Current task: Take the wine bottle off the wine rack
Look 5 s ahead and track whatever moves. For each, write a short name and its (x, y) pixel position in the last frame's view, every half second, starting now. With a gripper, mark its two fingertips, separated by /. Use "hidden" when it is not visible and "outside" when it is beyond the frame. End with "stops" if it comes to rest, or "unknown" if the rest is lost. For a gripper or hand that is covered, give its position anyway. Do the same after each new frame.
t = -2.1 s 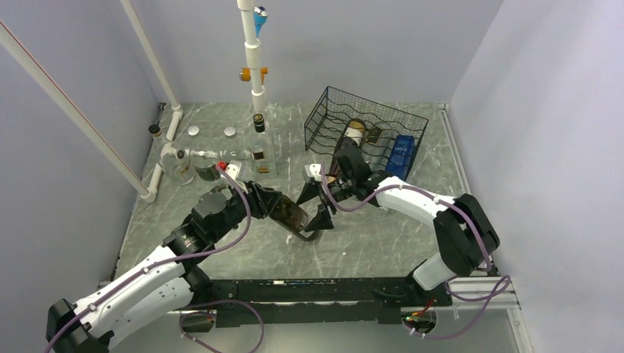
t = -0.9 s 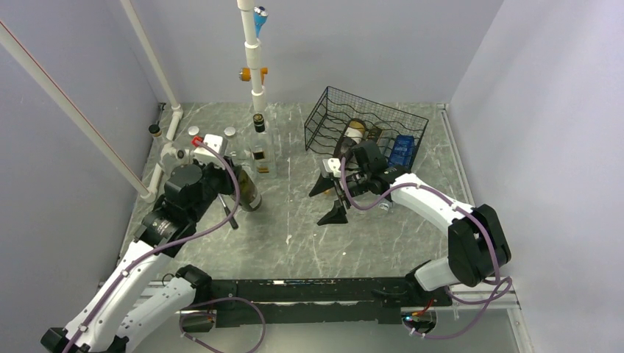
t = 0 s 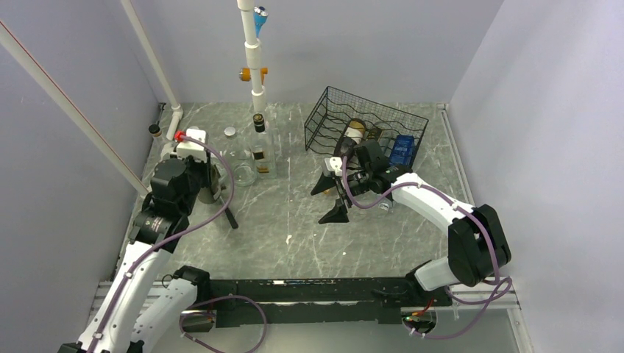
dark green wine bottle: (204, 179) (189, 178) (182, 177) (178, 177) stops
robot's left gripper: (197, 156)/(207, 158) (181, 155)/(191, 155) (169, 155)/(179, 154) (165, 155)/(175, 153) (153, 155)/(180, 147) (148, 154)/(180, 143) (153, 159)/(185, 148) (159, 162)/(190, 151) (170, 170)/(198, 157) (185, 172)/(210, 158) (201, 171)/(226, 161)
robot's right gripper: (319, 221)/(311, 194) (319, 221)/(311, 194) (319, 221)/(312, 194) (320, 221)/(313, 194) (321, 221)/(313, 194) (321, 222)/(314, 195) (322, 222)/(314, 195) (323, 221)/(316, 194) (325, 219)/(319, 192) (329, 215)/(323, 188) (333, 209)/(329, 181)

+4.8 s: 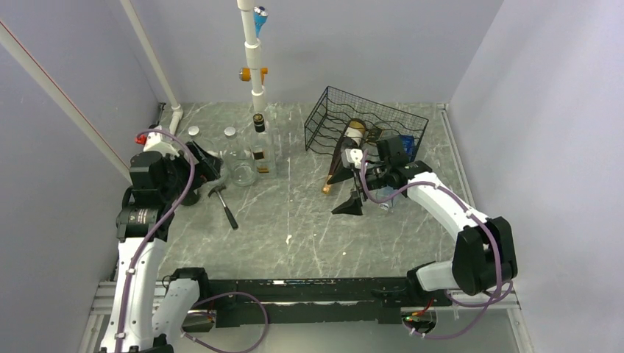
robot's left gripper: (196, 172)/(221, 160) (221, 170)/(245, 164) (245, 171)/(268, 171) (254, 171)/(276, 176) (263, 172)/(282, 176) (284, 173)/(303, 177) (288, 170)/(314, 174) (312, 177)/(332, 189) (319, 173)/(340, 180) (326, 174)/(342, 178) (329, 178)/(341, 182)
robot's right gripper: (332, 211)/(327, 183) (338, 205)/(335, 177) (351, 197)/(352, 169) (370, 191)/(377, 164) (380, 187)/(390, 162) stops

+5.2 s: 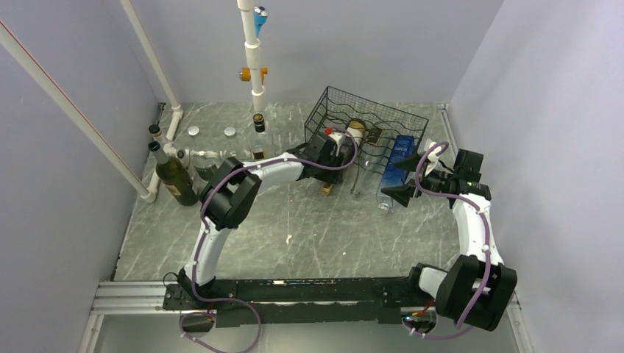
brown wine bottle with gold foil: (344, 153) (344, 154) (339, 159) (331, 168) (322, 176) (313, 184) (306, 191) (303, 197) (303, 200) stops
robot's left gripper: (329, 178)/(341, 182) (331, 179)/(341, 182) (324, 184)/(333, 186) (314, 190)/(323, 194) (304, 198)/(313, 201) (293, 208)/(302, 212) (286, 213)/(295, 217) (284, 218)/(293, 222) (282, 222)/(291, 225) stops
robot's right gripper: (382, 189)/(392, 165) (382, 189)/(392, 165) (382, 189)/(392, 164) (382, 189)/(392, 164) (382, 189)/(392, 164) (382, 189)/(392, 165) (382, 189)/(392, 165) (368, 200)/(372, 172) (341, 210)/(334, 179) (317, 215)/(309, 185) (304, 221)/(298, 192)

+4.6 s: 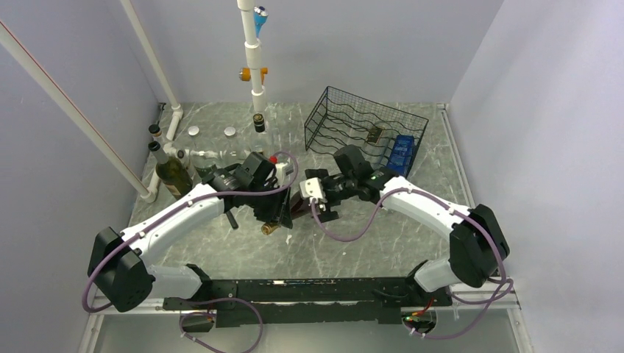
brown wine bottle with gold foil: (304, 202) (306, 203) (307, 206) (308, 209) (309, 211) stops
robot's left gripper: (283, 224)/(292, 226) (285, 226)/(294, 226) (286, 226)/(295, 226) (284, 218)/(299, 217) (282, 212)/(299, 212) (272, 200)/(292, 204) (254, 211)/(275, 207) (246, 215)/(266, 204) (254, 218)/(267, 203) (265, 204)/(271, 191) (267, 200)/(270, 195)
robot's right gripper: (312, 216)/(304, 187) (302, 222)/(296, 193) (299, 218)/(295, 194) (299, 221)/(294, 197) (301, 223)/(296, 199) (307, 227)/(304, 204) (306, 226)/(304, 204) (304, 224)/(303, 202) stops

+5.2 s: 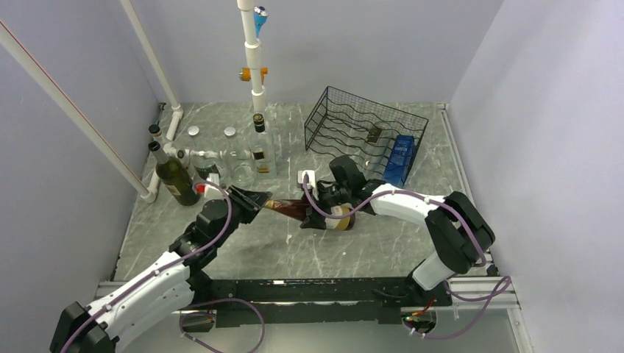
brown wine bottle with gold foil: (312, 212) (305, 211) (293, 206) (279, 194) (262, 187) (244, 183) (235, 181) stops
robot's left gripper: (266, 197)/(270, 193) (262, 189)/(267, 186) (255, 180)/(261, 178) (246, 166)/(254, 165) (236, 157)/(245, 157) (225, 152)/(235, 153) (220, 147)/(229, 148) (211, 139)/(227, 140) (195, 127)/(228, 129) (190, 128)/(225, 130) (209, 136)/(239, 139)
robot's right gripper: (300, 226)/(299, 202) (309, 213)/(306, 185) (322, 207)/(318, 179) (328, 202)/(324, 174) (330, 201)/(326, 172) (331, 199)/(328, 171) (332, 198)/(329, 170) (332, 198)/(330, 170) (334, 197)/(332, 169) (341, 193)/(340, 164) (350, 188)/(352, 159)

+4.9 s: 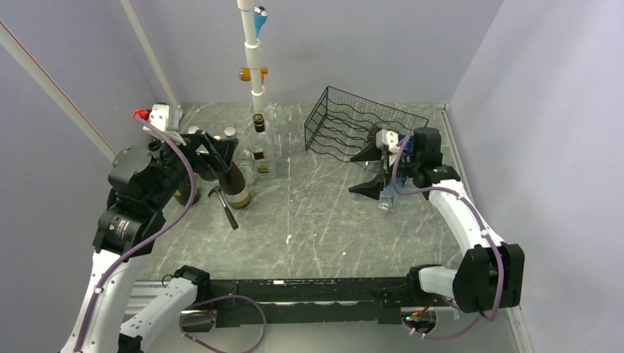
robot's left gripper: (206, 135)/(237, 138) (234, 139)/(258, 148) (291, 160)/(311, 175) (316, 169)/(340, 178) (331, 174)/(355, 181) (344, 176)/(366, 184) (351, 179)/(370, 186) (356, 179)/(373, 184) (360, 178)/(375, 183) stops
robot's right gripper: (349, 188)/(350, 160) (361, 183)/(365, 155) (371, 181)/(379, 157) (380, 176)/(392, 155) (383, 174)/(396, 153) stops

